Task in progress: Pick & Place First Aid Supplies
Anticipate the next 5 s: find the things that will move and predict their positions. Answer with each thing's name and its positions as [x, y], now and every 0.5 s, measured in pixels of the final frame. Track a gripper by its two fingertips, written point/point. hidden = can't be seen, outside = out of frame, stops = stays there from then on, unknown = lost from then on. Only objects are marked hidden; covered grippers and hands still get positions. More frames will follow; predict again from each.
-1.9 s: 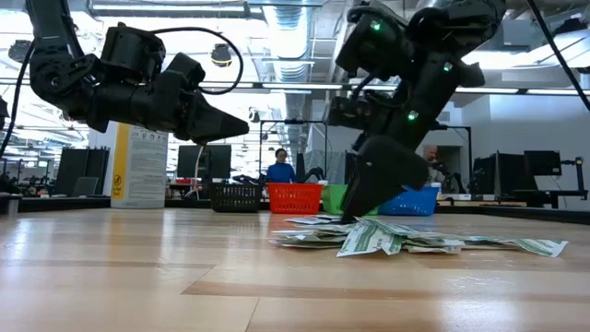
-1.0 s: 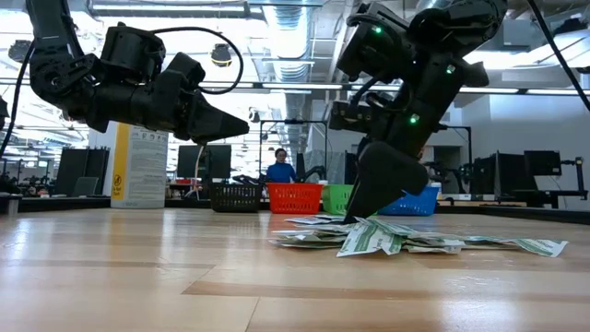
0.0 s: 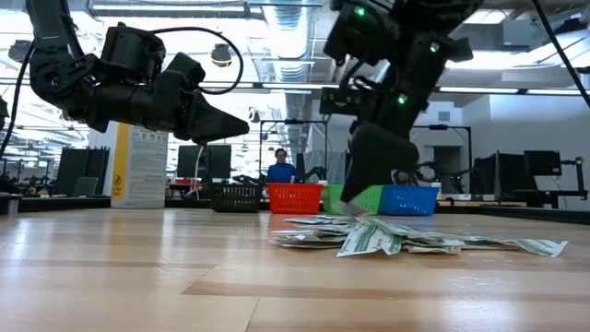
small white and orange packet: [352, 208] [337, 160] [338, 154] hidden hidden hidden hidden hidden hidden hidden hidden
robot's left gripper: [248, 130]/[246, 128] [248, 130]/[246, 128] [248, 130]/[246, 127] [249, 126]/[248, 125] [248, 127]/[248, 126] [248, 126]/[249, 124] [251, 118]/[250, 114] stops
robot's right gripper: [343, 199]/[343, 199] [328, 145]/[328, 145] [331, 142]/[331, 142] [341, 175]/[342, 175] [340, 176]/[342, 175] [339, 178]/[338, 179] [363, 184]/[363, 184] [360, 210]/[361, 209] [369, 217]/[369, 214] [377, 222]/[377, 218] [374, 251]/[374, 249]

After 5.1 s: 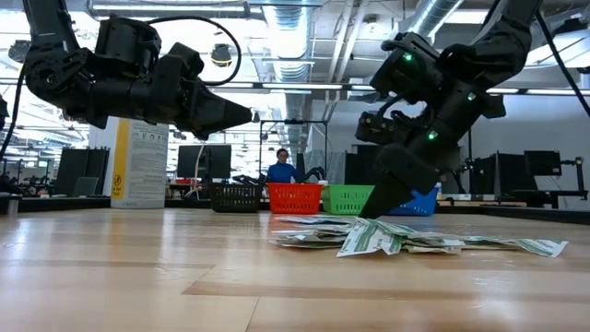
robot's right gripper: [373, 250]/[373, 249] [379, 195]/[379, 195] [360, 176]/[360, 176] [354, 221]/[357, 216] [368, 219]/[371, 215] [386, 228]/[387, 224] [374, 210]/[376, 206] [368, 204]/[367, 200] [366, 209]/[363, 203] [371, 237]/[367, 231] [373, 235]/[371, 231]

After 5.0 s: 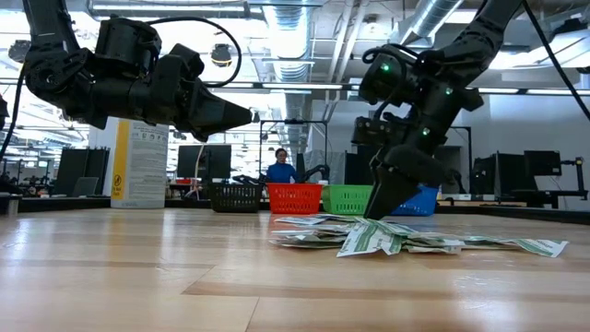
small white packet: [389, 222] [389, 222] [389, 222] [389, 222] [391, 218] [388, 207] [364, 162] [356, 144] [357, 144] hidden hidden
robot's right gripper: [373, 235]/[371, 231] [369, 201]/[368, 200] [366, 206]/[364, 204] [376, 237]/[373, 231] [378, 236]/[376, 233] [376, 215]/[374, 213] [337, 150]/[339, 149] [342, 140]/[347, 139] [343, 139]/[349, 139] [340, 138]/[350, 138] [324, 139]/[329, 141]

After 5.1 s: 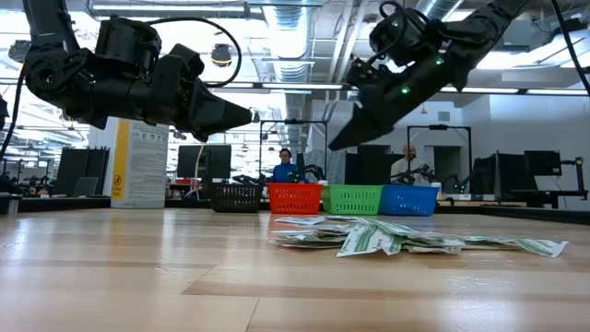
small white packet: [348, 222] [348, 222] [348, 222] [348, 222] [348, 222] [348, 222] [348, 222] [353, 219] [332, 193] [319, 171] [329, 165]
robot's right gripper: [330, 149]/[332, 150] [356, 162]/[350, 164] [357, 204]/[350, 203] [364, 253]/[357, 246] [365, 253]/[360, 248] [361, 251]/[357, 247] [359, 249]/[356, 247] [349, 239]/[348, 238] [313, 193]/[313, 192] [307, 176]/[308, 175] [316, 165]/[318, 164]

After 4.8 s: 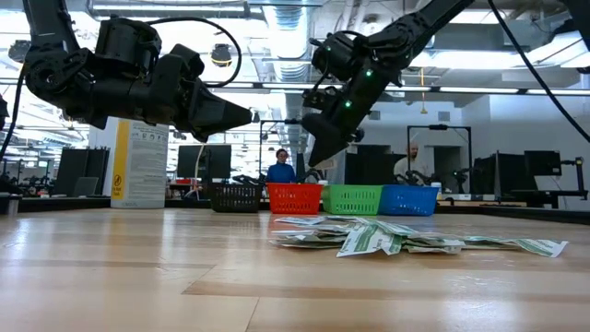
small white packet: [322, 164] [336, 165] hidden hidden hidden hidden hidden hidden hidden hidden hidden
robot's right gripper: [311, 165]/[312, 165] [330, 169]/[331, 169] [334, 173]/[338, 172] [314, 151]/[319, 149] [298, 149]/[301, 148] [313, 169]/[317, 168] [323, 183]/[336, 182] [329, 223]/[341, 217] [332, 222]/[340, 218] stops

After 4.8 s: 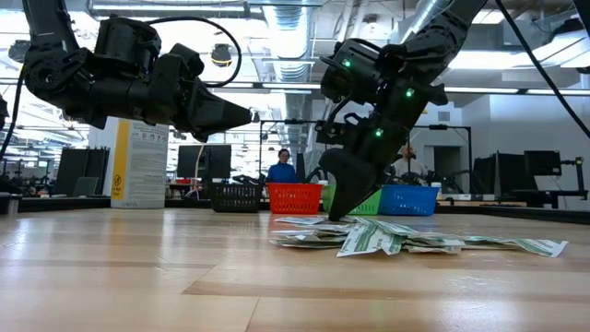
robot's right gripper: [334, 221]/[338, 219] [332, 211]/[336, 210] [332, 206]/[335, 204] [332, 216]/[341, 210] [338, 224]/[346, 220] [340, 223]/[344, 221] [334, 216]/[337, 215] [333, 204]/[336, 203] [327, 188]/[330, 187] [325, 212]/[330, 208] [334, 220]/[339, 216]

